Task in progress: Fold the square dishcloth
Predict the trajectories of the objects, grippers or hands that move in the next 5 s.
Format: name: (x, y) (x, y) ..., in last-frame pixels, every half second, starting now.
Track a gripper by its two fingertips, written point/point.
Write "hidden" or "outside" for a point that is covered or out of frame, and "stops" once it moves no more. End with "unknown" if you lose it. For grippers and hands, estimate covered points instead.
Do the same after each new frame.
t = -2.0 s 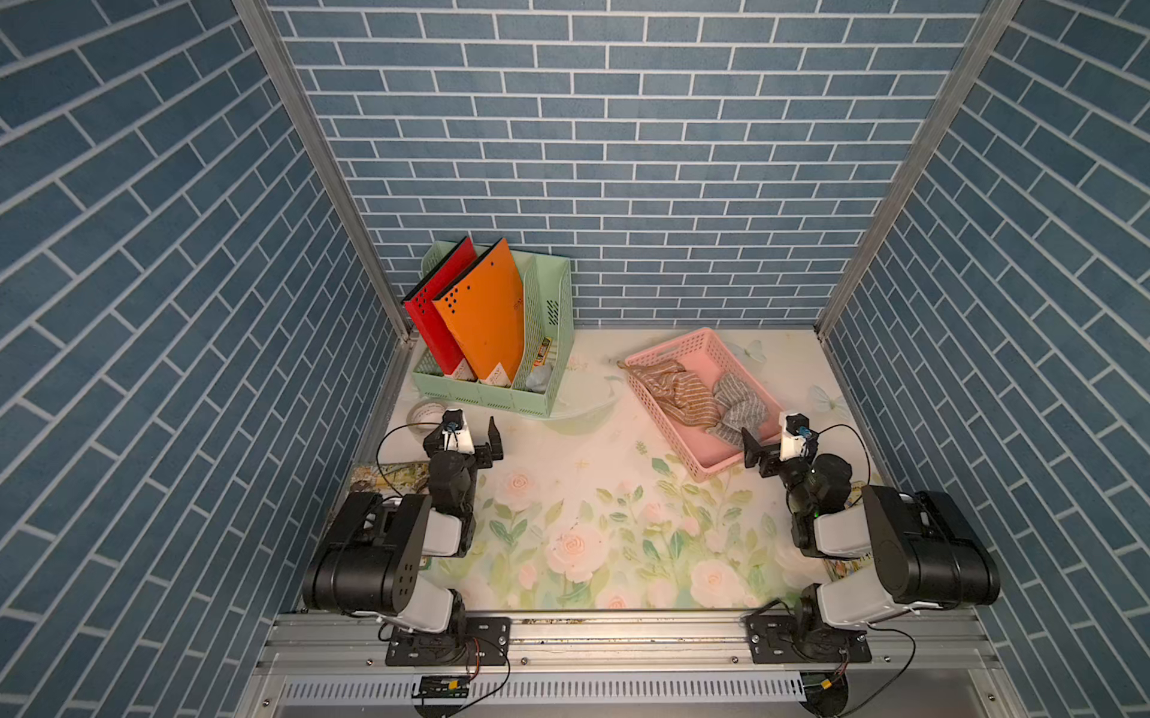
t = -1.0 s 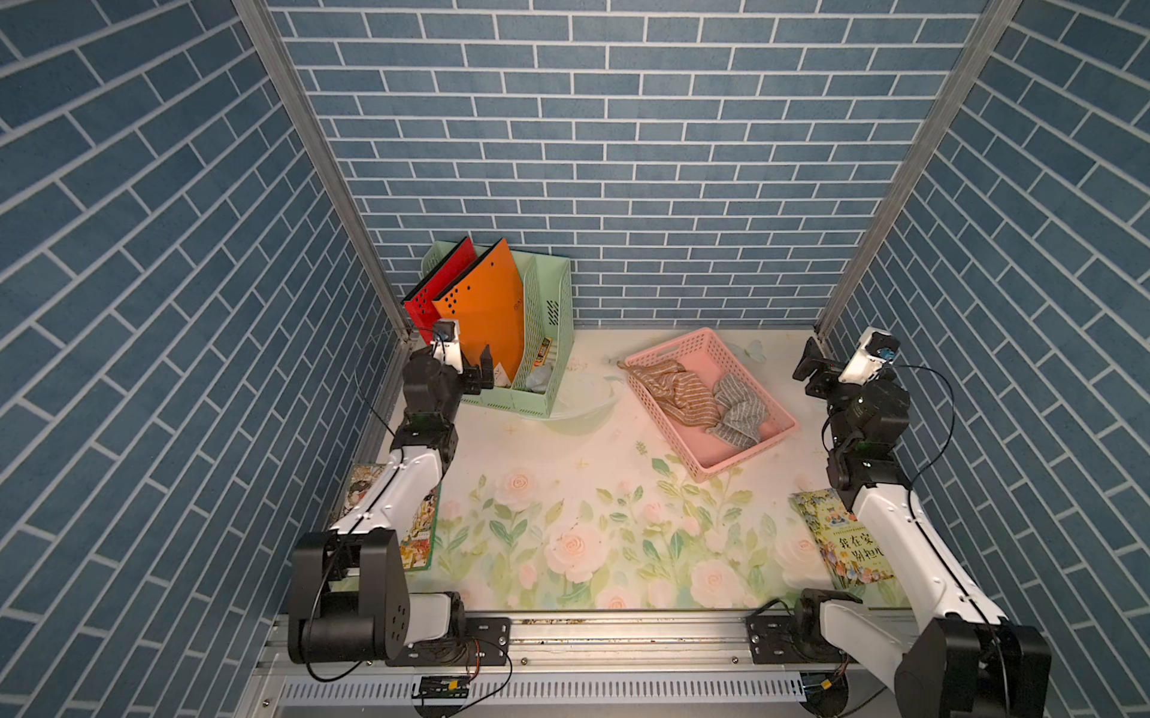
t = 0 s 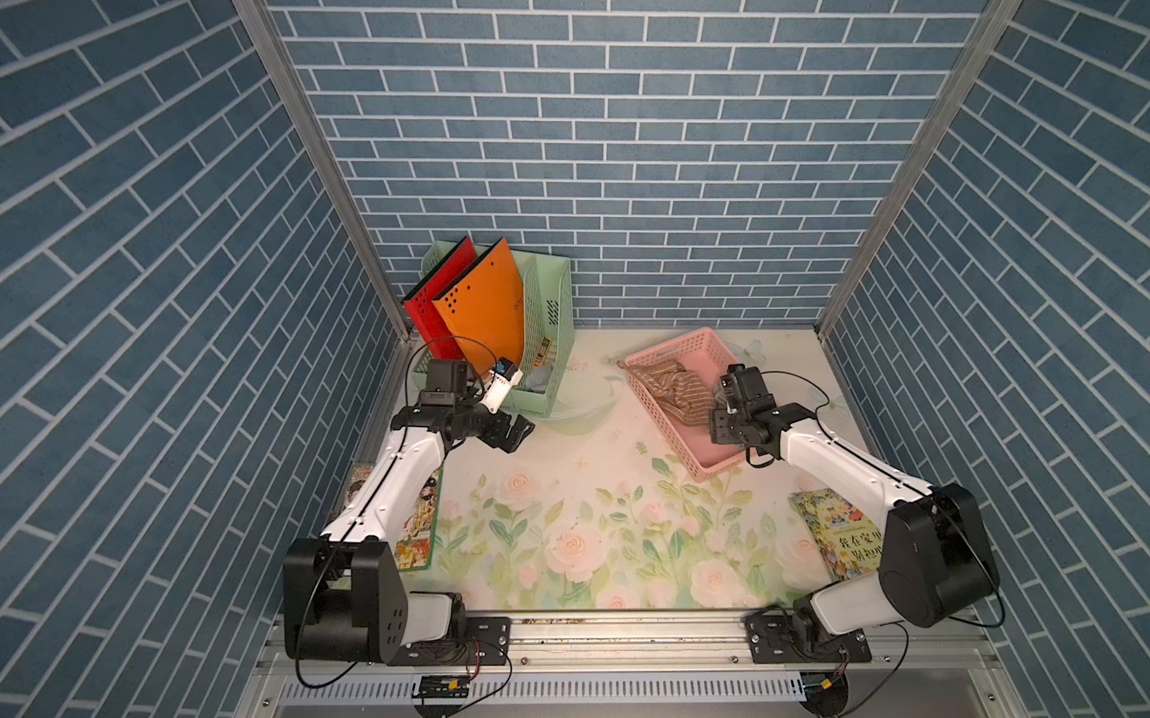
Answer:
grey striped dishcloth: (735, 409) (735, 409) (726, 404) (631, 363) (595, 406) (575, 463) (604, 486) stops
robot's left gripper: (499, 406)/(533, 427) (546, 424)/(572, 458) (545, 425)/(571, 459) (524, 407)/(554, 437) (536, 409)/(561, 449) (539, 428)/(561, 468) (526, 448)/(539, 465) (563, 446)/(577, 468) (558, 443)/(570, 465) (545, 433)/(555, 452) (544, 430)/(553, 450)
robot's right gripper: (716, 424)/(748, 422) (732, 429)/(747, 428) (735, 382)/(736, 382) (661, 310)/(663, 309) (604, 352)/(605, 351) (576, 398)/(578, 398) (621, 452)/(622, 452) (635, 445)/(636, 445) (632, 441)/(660, 432) (618, 542)/(641, 527) (630, 528)/(641, 520)

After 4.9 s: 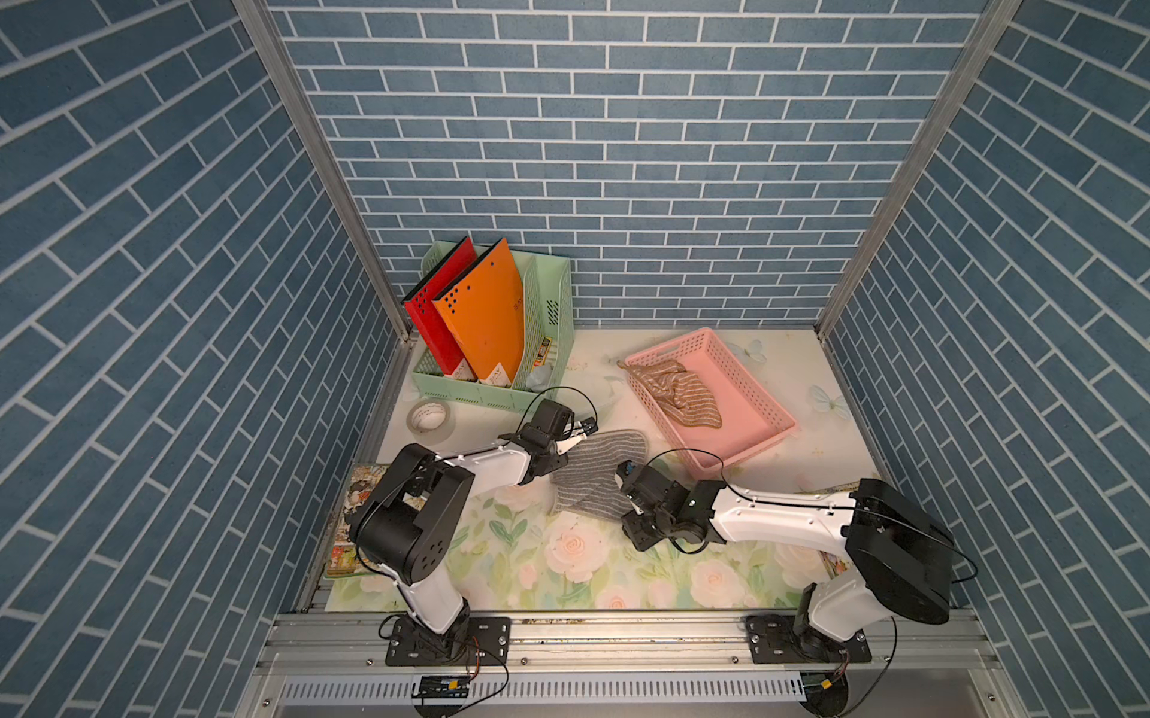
robot's left gripper: (545, 431)/(553, 451) (540, 426)/(548, 446) (552, 423)/(561, 462) (558, 506)/(550, 543) (568, 514)/(558, 544) (574, 525)/(568, 542) (557, 538)/(556, 540) (564, 518)/(563, 520) (558, 495)/(558, 497) (566, 476)/(566, 477) (561, 457)/(566, 472)
robot's right gripper: (624, 531)/(642, 520) (643, 538)/(643, 537) (635, 542)/(635, 541) (641, 523)/(641, 522) (645, 513)/(646, 513) (647, 516)/(647, 516) (648, 527)/(649, 526) (641, 525)/(641, 525) (649, 518)/(649, 518) (646, 488)/(647, 487) (640, 473)/(655, 464)

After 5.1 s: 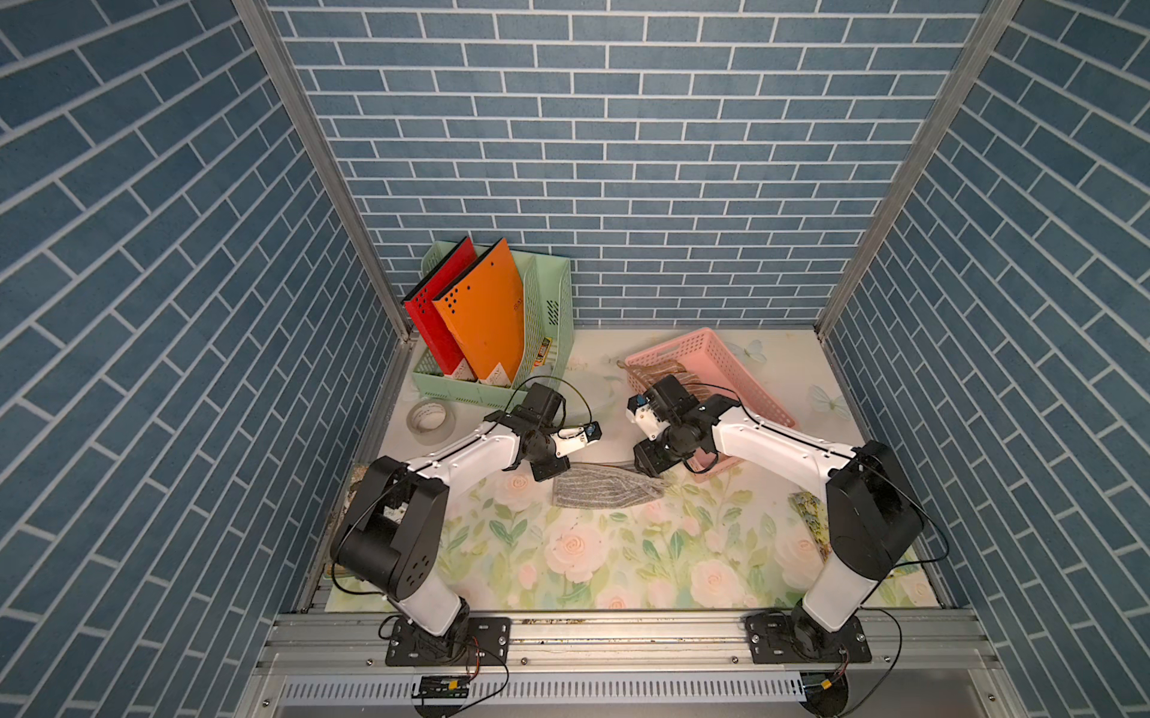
robot's left gripper: (559, 451)/(565, 469) (568, 470)/(574, 490) (548, 484)/(552, 503) (539, 480)/(542, 499) (534, 479)/(536, 497) stops
robot's right gripper: (637, 467)/(655, 457) (643, 464)/(670, 449) (642, 497)/(663, 487) (644, 468)/(645, 468) (645, 460)/(671, 449) (624, 498)/(645, 484) (614, 498)/(634, 484) (622, 494)/(623, 493) (633, 509)/(634, 508) (648, 518)/(649, 517) (633, 511)/(650, 502)

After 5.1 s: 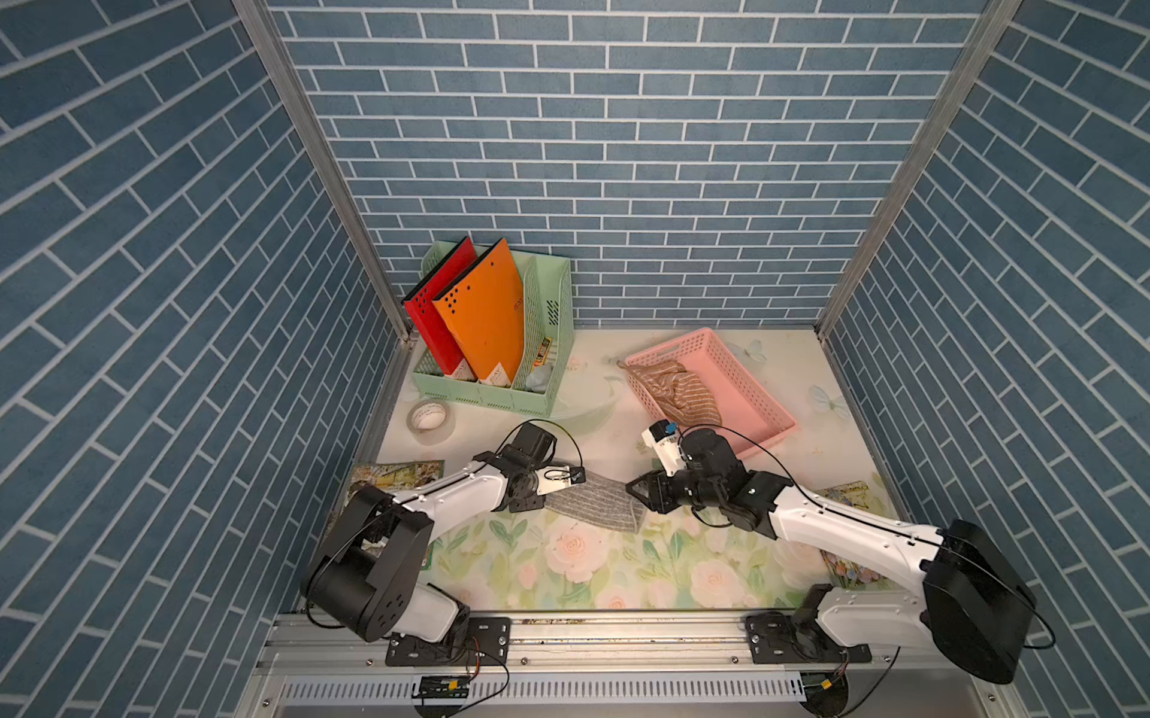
grey striped dishcloth: (591, 501) (588, 500) (585, 499) (585, 501) (586, 506) (588, 510) (591, 528) stops
robot's left gripper: (532, 477)/(534, 493) (529, 478)/(531, 494) (549, 443)/(554, 459) (548, 463)/(554, 477) (551, 449)/(557, 463) (546, 460)/(554, 477) (542, 464)/(548, 480) (553, 442)/(560, 460) (562, 475)/(568, 491) (560, 466)/(567, 482) (559, 462)/(565, 479)
robot's right gripper: (626, 489)/(637, 484) (636, 526)/(637, 526) (626, 493)/(627, 493) (626, 530)/(626, 530) (605, 546)/(607, 546) (624, 529)/(625, 529) (606, 579)/(607, 579) (607, 545)/(618, 527) (630, 606)/(622, 557) (629, 600)/(618, 574) (624, 586)/(616, 565)

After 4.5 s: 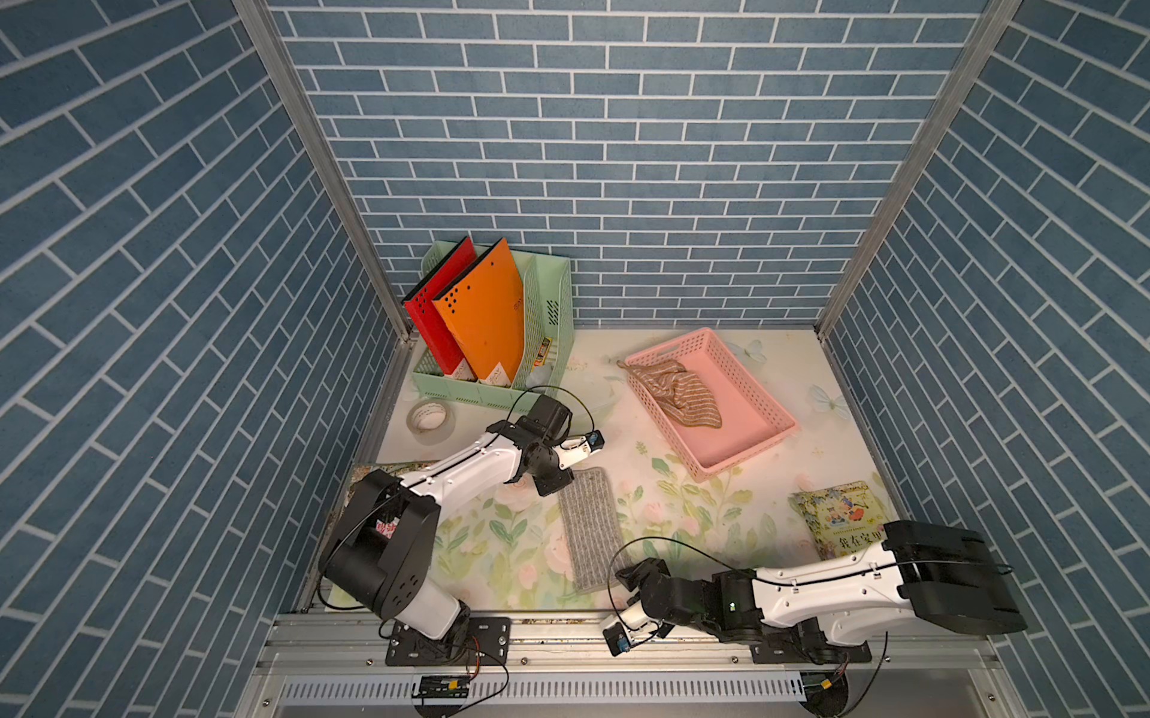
grey striped dishcloth: (591, 528) (590, 526) (589, 525) (587, 521) (586, 506) (584, 500) (581, 496) stops
robot's left gripper: (560, 466)/(567, 482) (559, 462)/(565, 479) (561, 459)/(567, 476) (565, 483)/(570, 500) (565, 491)/(570, 508) (566, 485)/(570, 501) (557, 430)/(565, 447) (547, 449)/(557, 465) (565, 462)/(570, 477) (557, 475)/(562, 489) (560, 483)/(565, 498)
robot's right gripper: (629, 600)/(618, 574) (624, 586)/(616, 565) (617, 576)/(616, 575) (604, 559)/(603, 558) (598, 520)/(598, 519) (593, 488)/(593, 487) (587, 480)/(587, 479) (585, 473)/(586, 473) (580, 470)/(580, 470) (582, 474)/(582, 474) (594, 438)/(599, 437)

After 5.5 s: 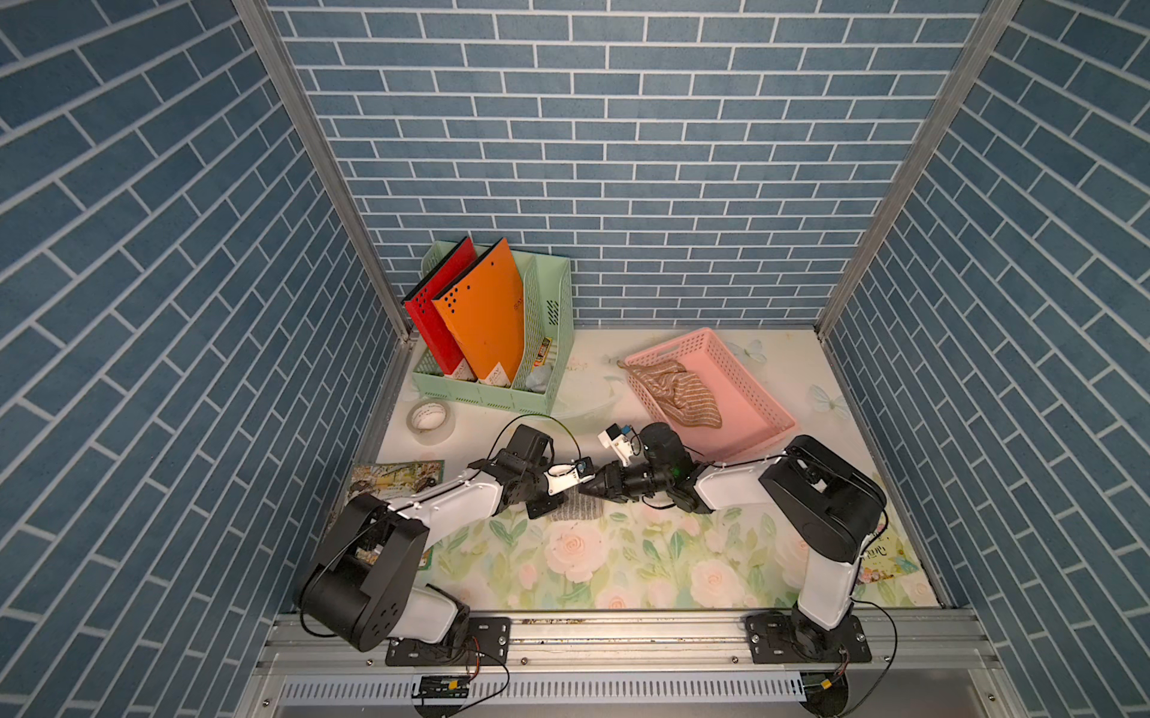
grey striped dishcloth: (575, 492) (577, 494) (577, 494) (577, 494) (578, 495) (579, 495) (549, 468) (493, 460) stops
brown striped dishcloth: (677, 391) (677, 391) (677, 391) (677, 391) (677, 391) (677, 391) (677, 391) (677, 391) (678, 391) (675, 375) (667, 341)
robot's left gripper: (561, 484)/(565, 499) (574, 463)/(579, 481) (563, 491)/(566, 507) (562, 485)/(567, 502) (578, 467)/(583, 484) (580, 482)/(585, 498) (543, 456)/(549, 471) (496, 438)/(508, 454) (501, 421)/(519, 444) (502, 433)/(520, 456) (513, 396)/(533, 421)
robot's right gripper: (579, 488)/(583, 490) (586, 494)/(591, 496) (592, 491)/(597, 493) (585, 511)/(589, 513) (591, 477)/(603, 480) (657, 442)/(678, 447) (689, 413)/(717, 417) (703, 407)/(732, 412) (654, 370)/(679, 371) (676, 377)/(677, 377) (654, 321)/(655, 321)

